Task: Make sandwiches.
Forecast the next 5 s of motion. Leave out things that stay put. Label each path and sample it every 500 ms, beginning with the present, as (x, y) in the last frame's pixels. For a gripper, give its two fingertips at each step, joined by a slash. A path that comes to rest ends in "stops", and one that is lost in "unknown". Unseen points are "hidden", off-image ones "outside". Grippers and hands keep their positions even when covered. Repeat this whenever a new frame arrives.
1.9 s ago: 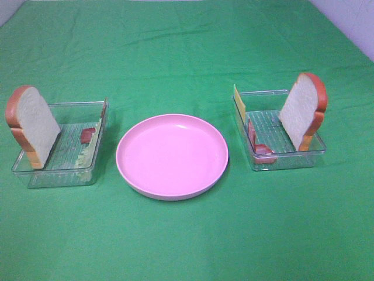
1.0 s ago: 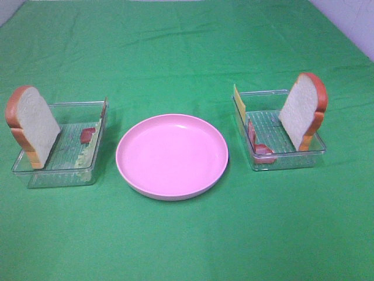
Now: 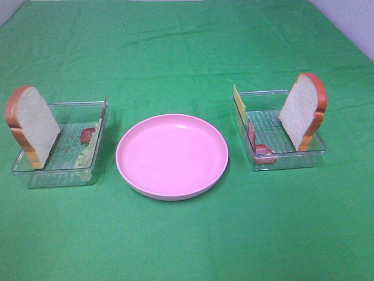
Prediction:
white bread slice: (33, 127) (33, 127) (33, 127) (33, 127) (33, 127) (32, 127) (31, 124) (36, 87) (77, 48) (146, 94) (172, 138)
left gripper: outside outside outside outside outside (13, 120)/(37, 120) (7, 116)/(28, 114) (6, 80)/(25, 75) (42, 40)/(61, 30) (116, 89)/(132, 80) (147, 132)/(162, 125)

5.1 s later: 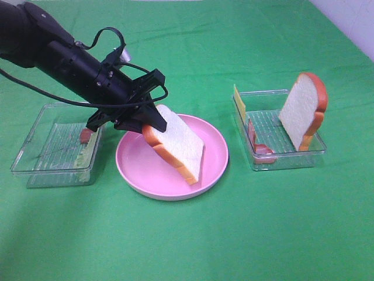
white bread slice: (174, 144) (174, 144) (170, 151) (164, 159) stops
pale green lettuce leaf: (88, 150) (88, 150) (88, 150) (88, 150) (88, 150) (88, 150) (88, 150) (88, 150) (88, 149) (104, 133) (146, 100)
left gripper: (150, 138)/(165, 131) (151, 137)/(166, 131) (137, 133)/(172, 121) (114, 112)/(151, 105) (72, 96)/(115, 93) (51, 101)/(96, 101) (55, 133)/(99, 131) (66, 147)/(96, 146) (82, 143)/(88, 143) (99, 127)/(105, 126) (136, 93)/(141, 91)

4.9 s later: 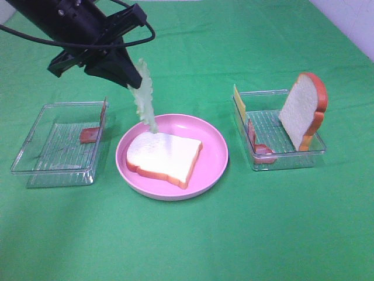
pale green lettuce leaf: (144, 95) (157, 127) (165, 151) (157, 154) stops
dark pink bacon strip: (96, 125) (96, 125) (96, 125) (96, 125) (96, 125) (96, 125) (96, 125) (96, 125) (95, 125) (95, 125) (103, 97)
left gripper: (135, 89)/(140, 87) (143, 120)/(147, 119) (145, 142)/(154, 142) (131, 138)/(161, 139) (123, 97)/(163, 98) (75, 80)/(122, 81) (61, 104)/(107, 104) (73, 114)/(108, 113) (93, 111)/(100, 111) (96, 112)/(100, 111) (99, 75)/(103, 74)

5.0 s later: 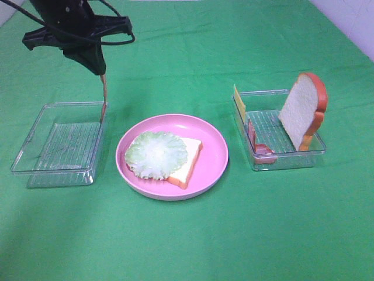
dark pink bacon strip: (103, 97) (169, 83) (172, 116) (165, 144) (151, 151) stops
left gripper: (99, 75)/(103, 74) (160, 64)/(165, 61) (155, 101)/(160, 99) (142, 128)/(153, 128) (125, 124)/(154, 127) (108, 79)/(143, 82) outside outside outside outside outside

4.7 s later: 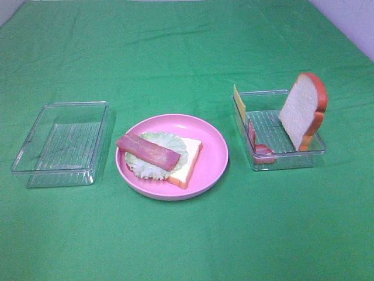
streaky pink bacon strip: (258, 146) (258, 146) (258, 146) (258, 146) (258, 146) (261, 142) (265, 138) (256, 105) (220, 72) (147, 79) (137, 111)
right gripper: outside outside outside outside (242, 123)/(276, 121) (247, 124)/(270, 123) (255, 125)/(262, 126) (248, 92)/(252, 94) (213, 55)/(216, 58) (138, 61)/(142, 65) (133, 97)/(136, 101)

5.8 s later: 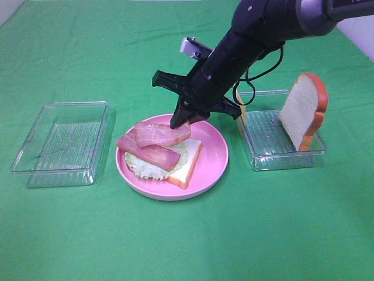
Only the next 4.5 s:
streaky pink bacon strip: (161, 134) (171, 139) (177, 145) stops
yellow cheese slice: (240, 109) (240, 109) (240, 109) (240, 109) (240, 109) (240, 109) (240, 106) (241, 97) (209, 106) (161, 126)
right gripper: (172, 127)/(175, 128) (160, 119)/(192, 126) (180, 81)/(217, 84) (215, 76)/(244, 70) (220, 88)/(244, 82) (226, 99)/(244, 95) (232, 104)/(244, 101) (237, 91)/(242, 91) (206, 97)/(210, 99) (158, 112)/(162, 115)

